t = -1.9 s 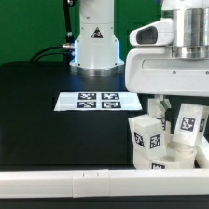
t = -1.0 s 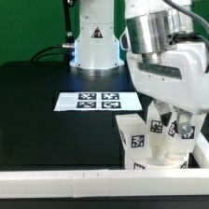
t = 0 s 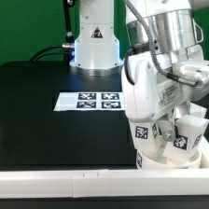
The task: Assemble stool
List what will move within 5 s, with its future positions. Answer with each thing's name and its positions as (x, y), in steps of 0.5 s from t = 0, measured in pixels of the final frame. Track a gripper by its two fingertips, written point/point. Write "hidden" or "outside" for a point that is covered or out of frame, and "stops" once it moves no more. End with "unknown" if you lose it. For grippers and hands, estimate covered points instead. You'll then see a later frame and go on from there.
white stool leg: (185, 139) (185, 139) (171, 136) (169, 137) (169, 137) (169, 137) (169, 138) (172, 139) (177, 141) (182, 142) (183, 140)
white stool leg: (145, 131) (146, 130) (144, 124) (143, 124) (143, 124) (143, 124) (142, 126) (142, 131) (144, 134) (146, 136) (146, 136)
white stool leg: (191, 126) (190, 125) (189, 125) (190, 126) (190, 126) (189, 126) (188, 125) (185, 125) (183, 126) (180, 126) (178, 126)
round white stool seat: (169, 158) (168, 157) (166, 154) (165, 155) (165, 155) (165, 155) (165, 155) (167, 157) (169, 158) stops
gripper: (182, 131)/(173, 138) (190, 132)/(176, 140) (187, 112)/(192, 119) (169, 112)/(198, 116) (153, 111)/(193, 111) (153, 123)/(195, 128) (158, 128)/(189, 133) (165, 128)/(181, 133) (183, 131)/(184, 140) (191, 132)/(181, 140) (195, 130)/(182, 140)

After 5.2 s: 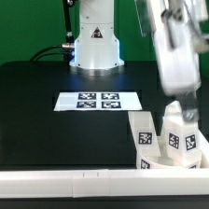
white stool leg: (182, 140) (184, 140) (184, 140) (185, 140) (185, 140) (183, 140) (188, 141) (192, 142) (194, 143) stops
gripper: (191, 116)/(187, 126) (176, 106)/(198, 110) (176, 111)/outside (173, 115)/outside (167, 119)/outside (169, 133)/outside (177, 136)/(207, 137) (185, 134)/(204, 141) (188, 133)/(202, 141) (195, 133)/(191, 143) (194, 120)/(201, 136)

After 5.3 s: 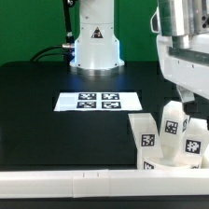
white stool leg: (193, 143) (193, 143) (193, 143) (193, 143) (193, 143) (193, 143) (193, 143) (193, 145) (186, 146) (177, 146) (167, 147)
white stool leg: (146, 137) (146, 137) (146, 137) (146, 137) (146, 137) (146, 137) (146, 137) (147, 136) (148, 134) (150, 130) (152, 126)
white stool leg: (174, 126) (174, 126) (174, 126) (174, 126) (174, 126) (174, 126) (174, 126) (176, 126) (181, 128) (189, 132) (196, 136)
gripper: (190, 115)/outside (184, 114)/outside (174, 119)/outside (188, 121)/outside (189, 131)/(207, 118) (184, 142)/(198, 128) (175, 140)/(204, 130) (176, 140)/(206, 133) (181, 138)/(199, 134) (168, 137)/(192, 138) (160, 136)/(183, 141)

